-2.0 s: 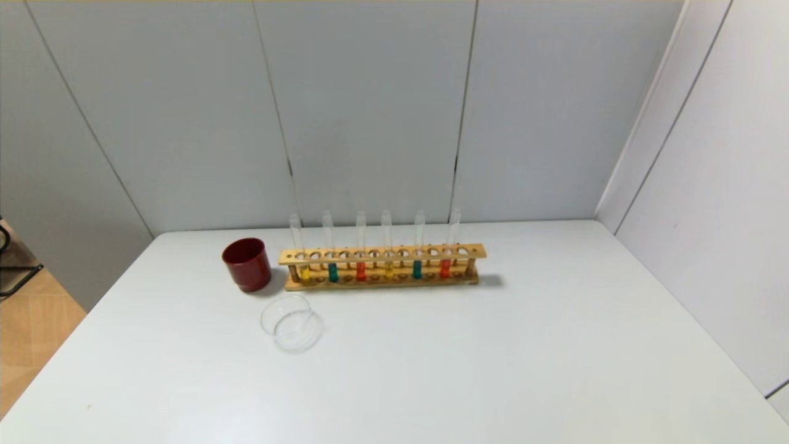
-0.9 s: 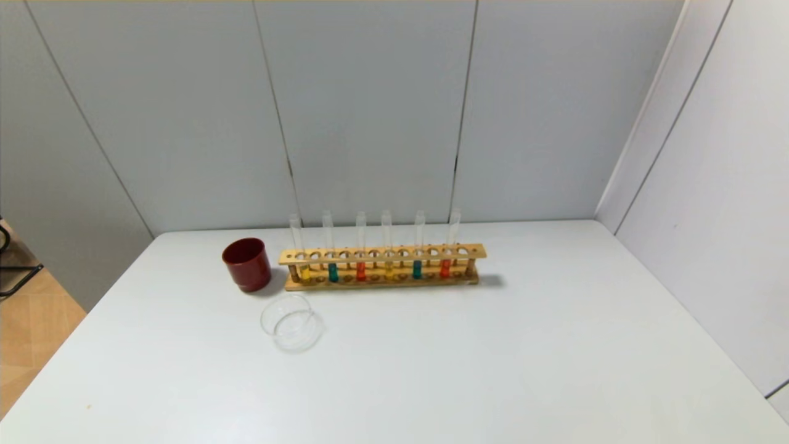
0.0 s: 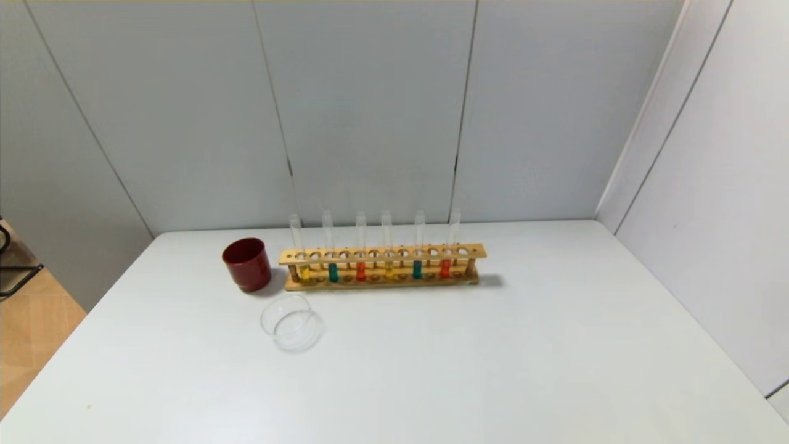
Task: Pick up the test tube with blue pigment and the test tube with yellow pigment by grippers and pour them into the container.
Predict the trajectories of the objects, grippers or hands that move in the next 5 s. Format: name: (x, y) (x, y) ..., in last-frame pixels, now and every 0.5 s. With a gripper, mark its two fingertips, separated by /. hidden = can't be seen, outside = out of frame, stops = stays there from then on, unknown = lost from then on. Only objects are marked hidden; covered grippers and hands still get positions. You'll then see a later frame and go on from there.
robot's left gripper: outside (64, 188)/(139, 195) (173, 201)/(229, 203) (230, 219)/(277, 223) (259, 235)/(302, 240) (267, 239)/(309, 245) (275, 239)/(316, 245) (279, 239)/(319, 244) (292, 240)/(317, 243) (301, 240)/(307, 241) (297, 224)/(303, 224)

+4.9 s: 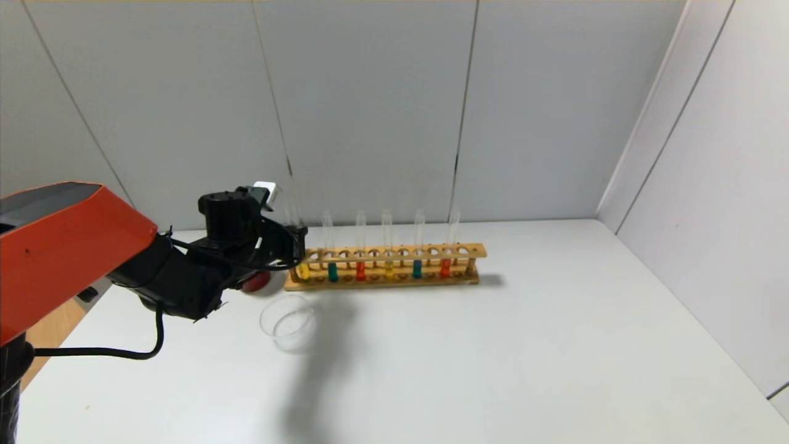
test tube with yellow pigment: (297, 242) (290, 218) (279, 197) (261, 181) (252, 180) (245, 184) (250, 193) (262, 206) (274, 219) (280, 231) (287, 241)
robot's left gripper: (299, 230)/(305, 231) (293, 208)/(300, 209) (283, 182)/(290, 182) (263, 165)/(271, 165) (248, 169)/(257, 170) (246, 172)/(255, 173) (250, 177)/(258, 177) (267, 191)/(275, 189) (274, 205)/(282, 202) (278, 217)/(286, 213) (283, 223)/(291, 218)

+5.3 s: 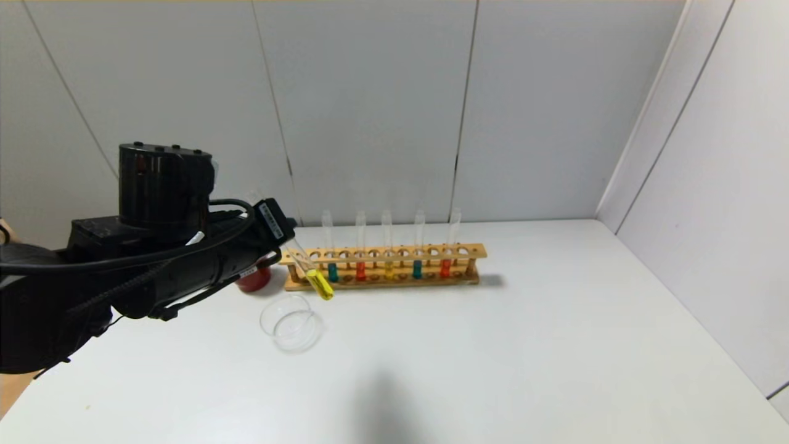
test tube with yellow pigment: (291, 248) (299, 260) (301, 272) (301, 281) (301, 289) (301, 297) (300, 304) (299, 310) (297, 316) (302, 322) (305, 330)
robot's left gripper: (284, 231)/(292, 226) (296, 245)/(304, 239) (296, 255)/(304, 249) (293, 265)/(300, 259) (290, 274)/(298, 268) (290, 280)/(298, 274) (283, 287)/(292, 282) (283, 294)/(292, 289) (283, 300)/(292, 295) (290, 306)/(298, 301) (293, 314)/(302, 309)

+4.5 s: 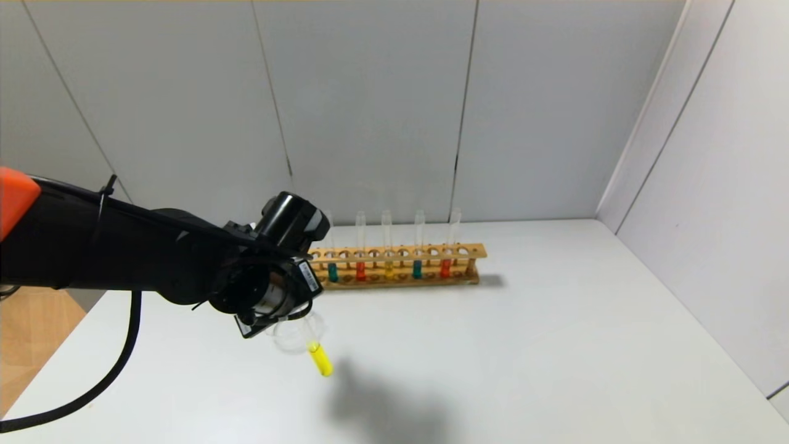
test tube with yellow pigment: (302, 322) (305, 330) (309, 336) (311, 335) (314, 336) stops
robot's left gripper: (290, 306)/(298, 301) (293, 314)/(302, 309) (298, 324)/(306, 318) (302, 324)/(310, 317) (302, 327)/(310, 320) (306, 331)/(314, 324) (311, 333)/(318, 326) (314, 335)/(321, 328) (316, 339)/(324, 331) (313, 336)/(320, 328) (311, 335)/(318, 327)

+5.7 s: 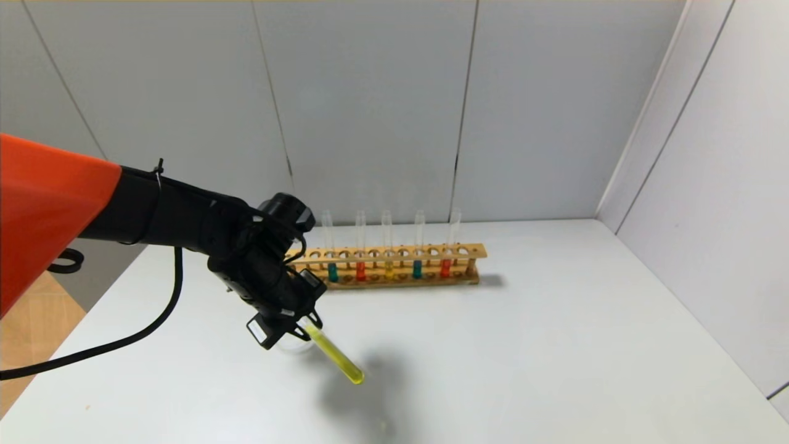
test tube with yellow pigment: (316, 335) (313, 335) (313, 335) (312, 335) (312, 334) (312, 334) (309, 331) (307, 329) stops

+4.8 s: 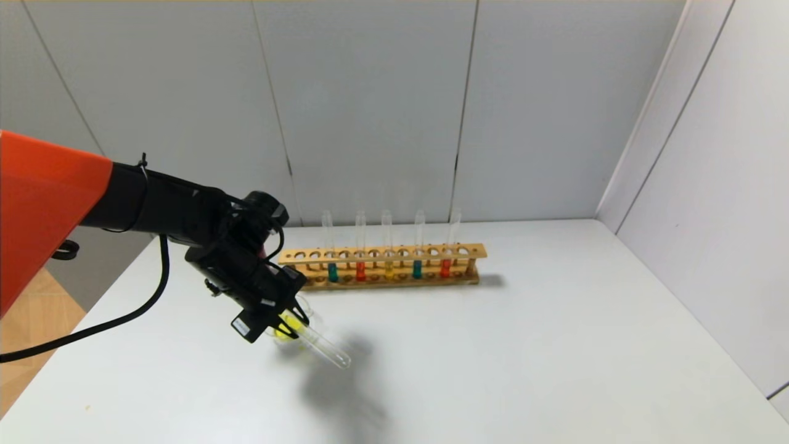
test tube with yellow pigment: (301, 328) (302, 327) (302, 325) (302, 324) (303, 322) (302, 321) (299, 314) (298, 312) stops
robot's left gripper: (298, 333)/(305, 325) (300, 332)/(306, 324) (301, 329)/(307, 321) (301, 330)/(307, 322) (302, 327)/(308, 319) (301, 327)/(308, 319) (299, 323)/(306, 315) (297, 320)/(303, 311) (297, 320)/(303, 312) (297, 319)/(304, 310) (298, 314)/(304, 305)

